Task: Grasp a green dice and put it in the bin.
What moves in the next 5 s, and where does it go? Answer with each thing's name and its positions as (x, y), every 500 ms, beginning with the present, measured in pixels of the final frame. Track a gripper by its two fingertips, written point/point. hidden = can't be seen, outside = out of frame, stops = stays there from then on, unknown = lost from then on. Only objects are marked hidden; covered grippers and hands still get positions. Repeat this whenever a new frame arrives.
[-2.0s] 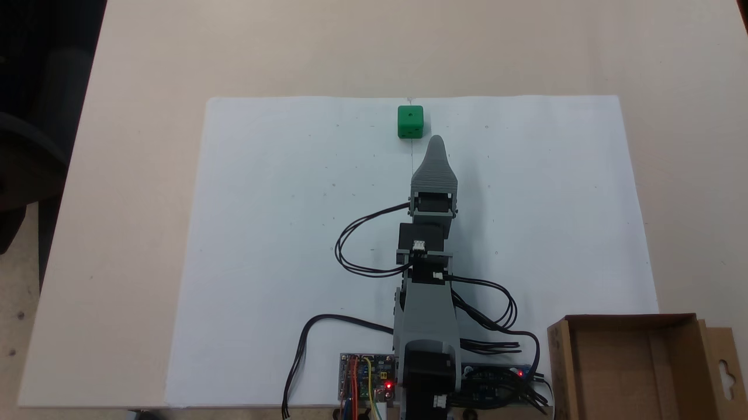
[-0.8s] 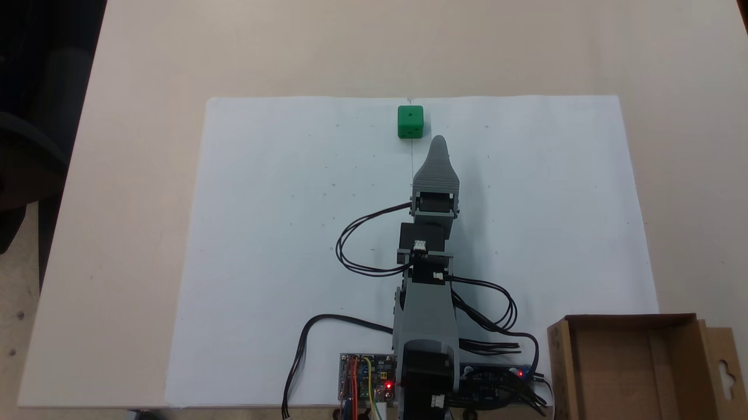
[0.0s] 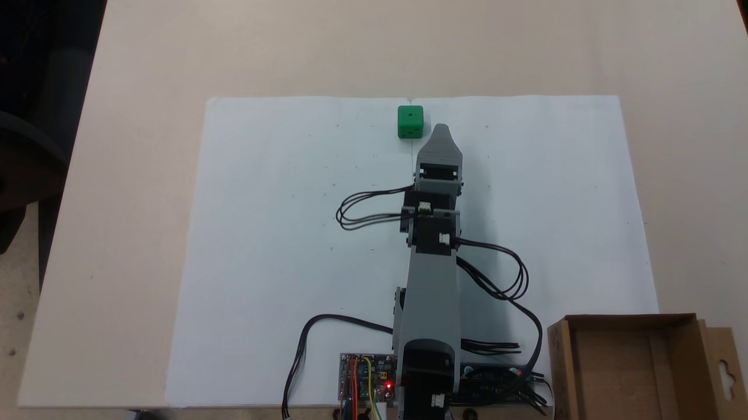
gripper: (441, 118)/(434, 149) (432, 97)/(428, 134) (425, 98)/(422, 134) (415, 82)/(411, 117) (409, 82)/(405, 114) (409, 91)/(405, 122) (411, 97)/(408, 127) (412, 109)/(409, 130) (421, 113)/(418, 129) (542, 94)/(529, 112) (674, 202)/(648, 210)

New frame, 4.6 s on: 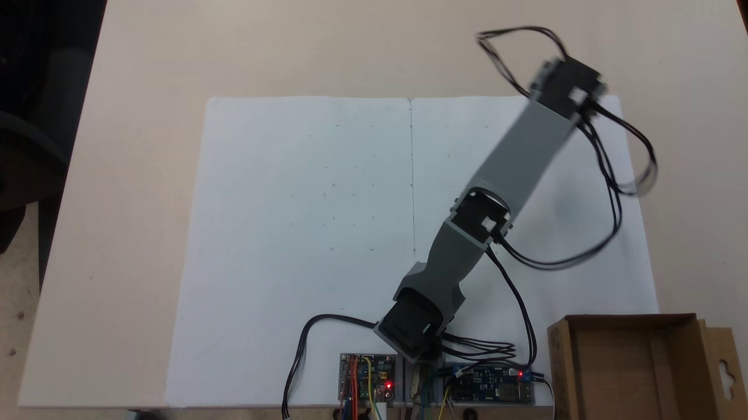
gripper: (568, 108)/(552, 125) (688, 225)/(661, 232) (713, 326)/(683, 328) (692, 367)/(665, 368) (709, 365)/(655, 367) outside/(736, 343) (736, 96)/(688, 139) (493, 48)/(483, 93) (432, 113)/(431, 152) (433, 126)/(432, 158) (436, 132)/(434, 157)

